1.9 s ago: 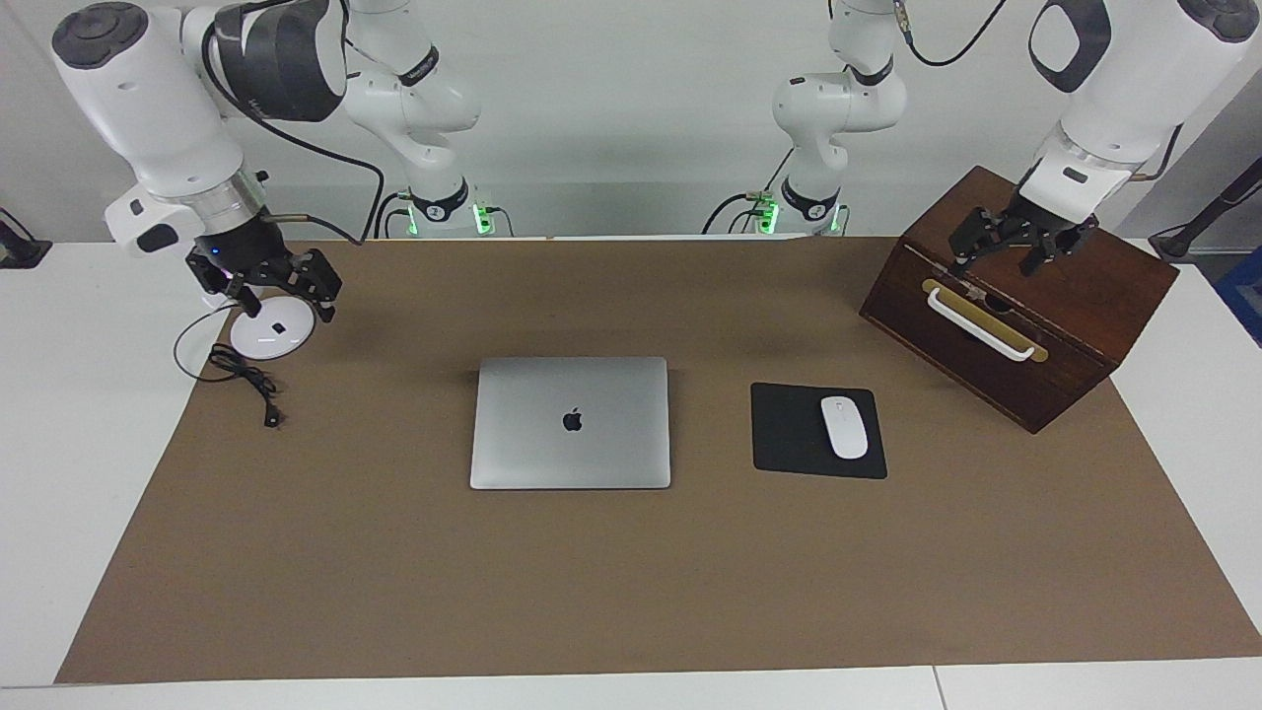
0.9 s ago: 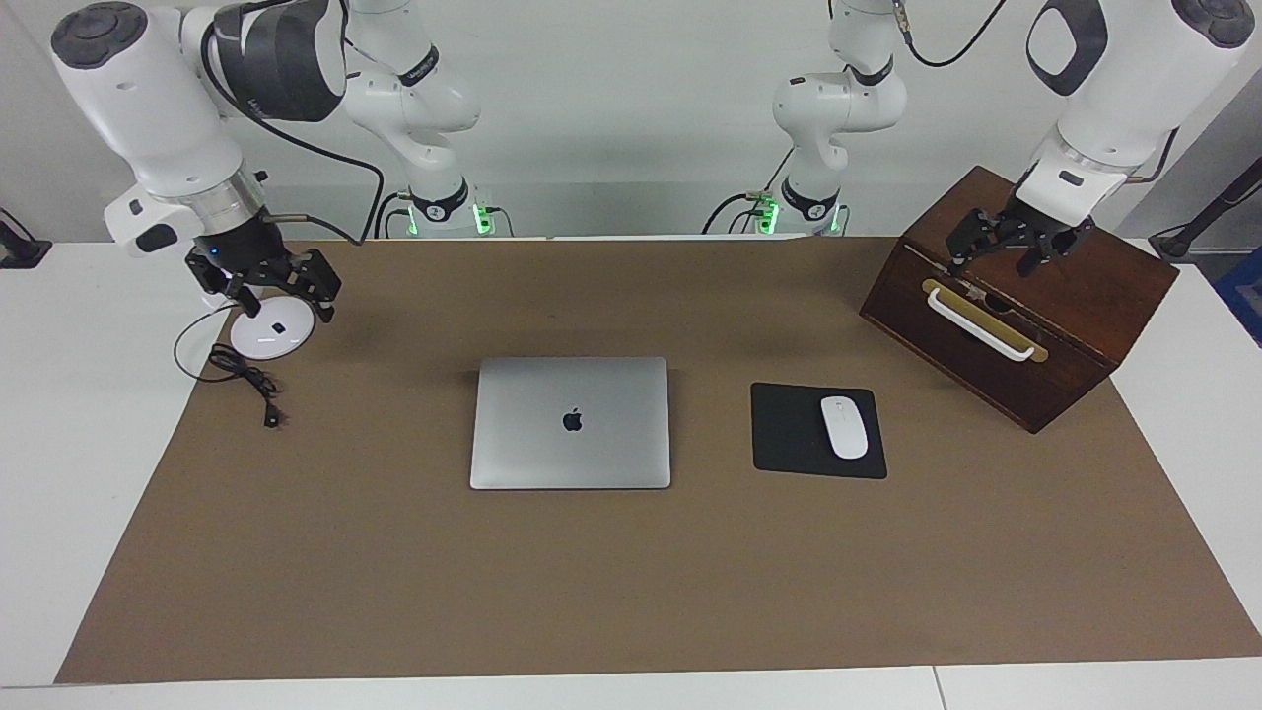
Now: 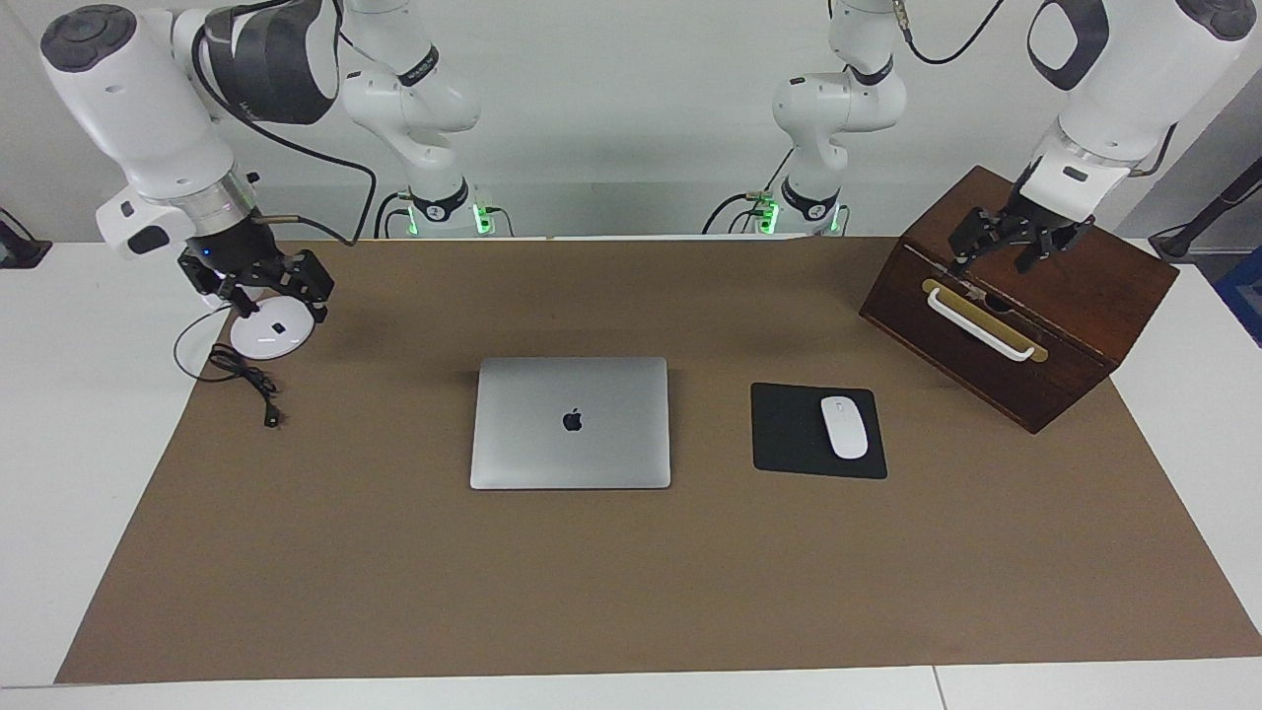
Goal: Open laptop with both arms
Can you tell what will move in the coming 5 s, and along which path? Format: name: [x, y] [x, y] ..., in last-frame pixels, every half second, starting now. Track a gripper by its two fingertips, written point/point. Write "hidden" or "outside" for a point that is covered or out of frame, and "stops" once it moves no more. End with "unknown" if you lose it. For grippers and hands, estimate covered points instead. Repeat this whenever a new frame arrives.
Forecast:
robot's left gripper: [960, 270]/[1020, 266] [980, 274]/[990, 273] [984, 279]/[984, 279] [939, 313]/[940, 313] [875, 331]/[876, 331] [816, 343]/[816, 343] [758, 352]/[758, 352] [731, 362]/[732, 362] [707, 360]/[708, 360] [680, 355]/[680, 355] [661, 364]/[662, 365]
robot's right gripper: [251, 313]/[319, 317] [250, 313]/[318, 317] [250, 313]/[318, 317] [250, 313]/[319, 317] [242, 326]/[313, 328] [229, 374]/[299, 371] [294, 399]/[348, 393] [365, 398]/[403, 402] [453, 395]/[488, 403] [484, 364]/[512, 370] [511, 346]/[537, 350]

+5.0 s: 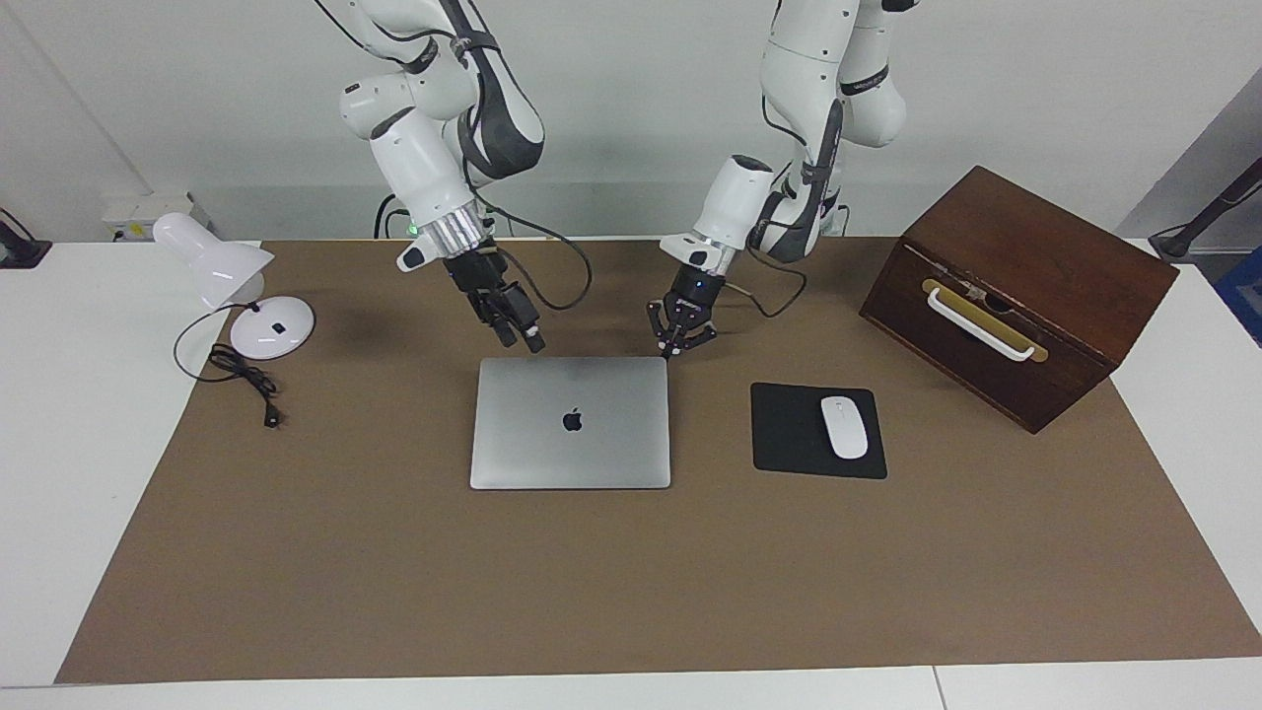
robot's right gripper: [513, 345]/[539, 349] [541, 332]/[566, 338] [550, 335]/[577, 343] [551, 340]/[579, 351] [550, 345]/[577, 357] [547, 351]/[574, 364] [549, 356]/[576, 369] [556, 366]/[583, 378] [559, 370]/[587, 381] [562, 376]/[589, 387] [567, 380]/[595, 390]

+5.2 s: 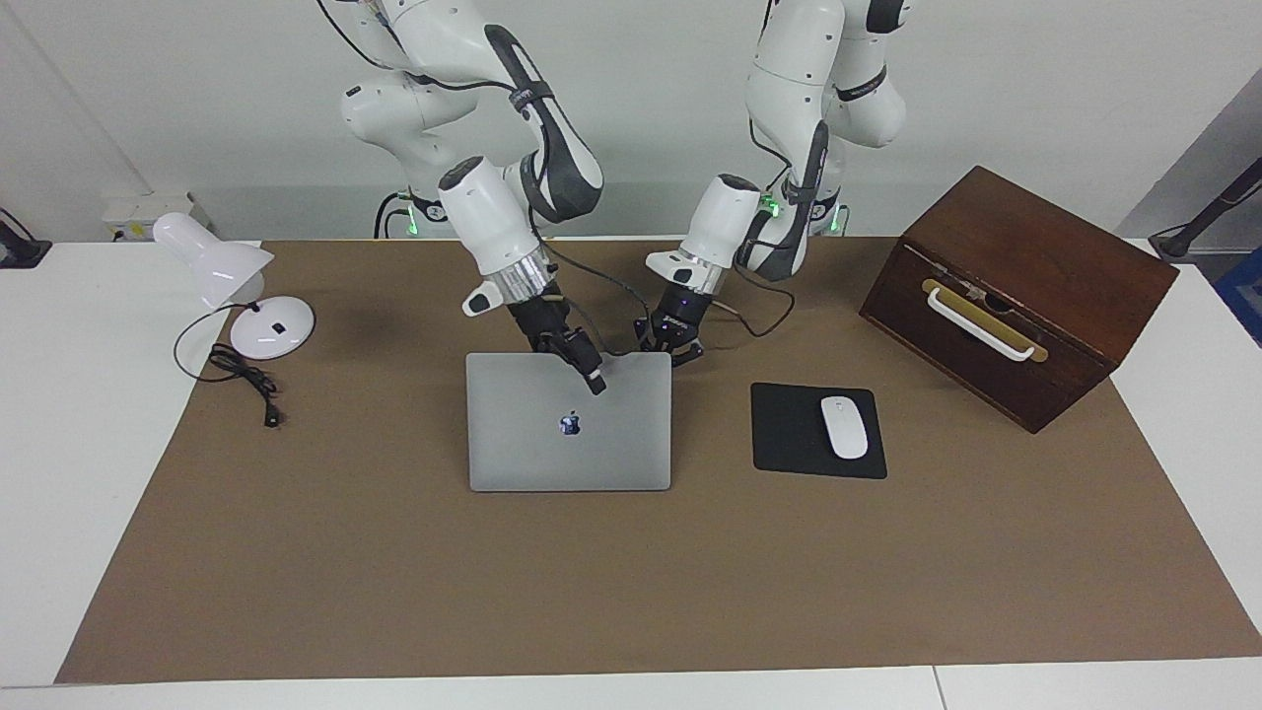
robot's right gripper: [570, 382]/[598, 391] [567, 403]/[594, 412] [563, 412]/[591, 420] [565, 424]/[593, 431] [563, 433]/[590, 440] [556, 444]/[582, 450] [556, 448]/[582, 454] [566, 437]/[594, 445] [560, 412]/[599, 421] [540, 334]/[588, 346] [399, 262]/[465, 267]

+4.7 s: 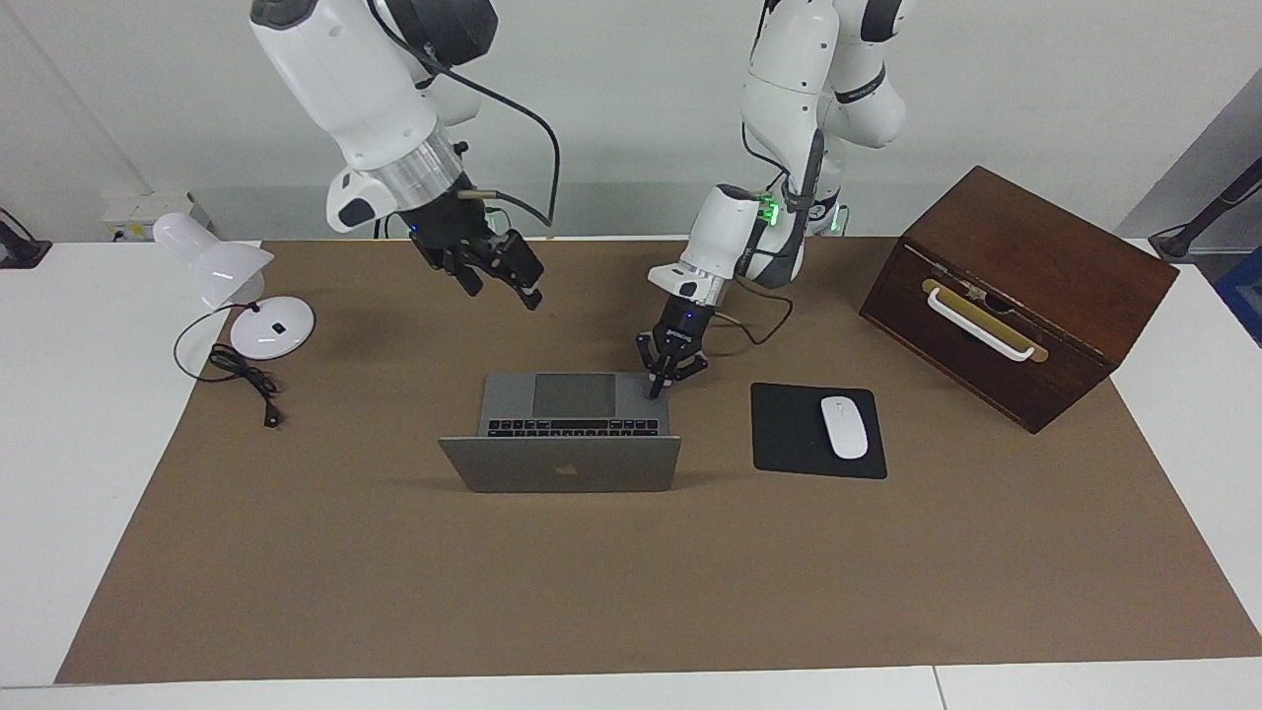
robot's left gripper: [653, 397]/[653, 397] [656, 398]/[656, 398] [673, 389]/[673, 389] [698, 365]/[699, 365] [748, 338]/[780, 341] [822, 318]/[881, 320] [928, 309]/[986, 305] [984, 282]/[1044, 276] [972, 275]/[1034, 270] [960, 268]/[1022, 264] [960, 267]/[1021, 263]
robot's right gripper: [478, 292]/[532, 304] [331, 253]/[408, 251] [200, 321]/[288, 310] [240, 324]/[315, 319] [253, 310]/[325, 307] [257, 301]/[329, 298] [255, 301]/[327, 299] [258, 300]/[330, 298] [257, 298]/[329, 295] [256, 285]/[328, 283] [251, 275]/[324, 273]

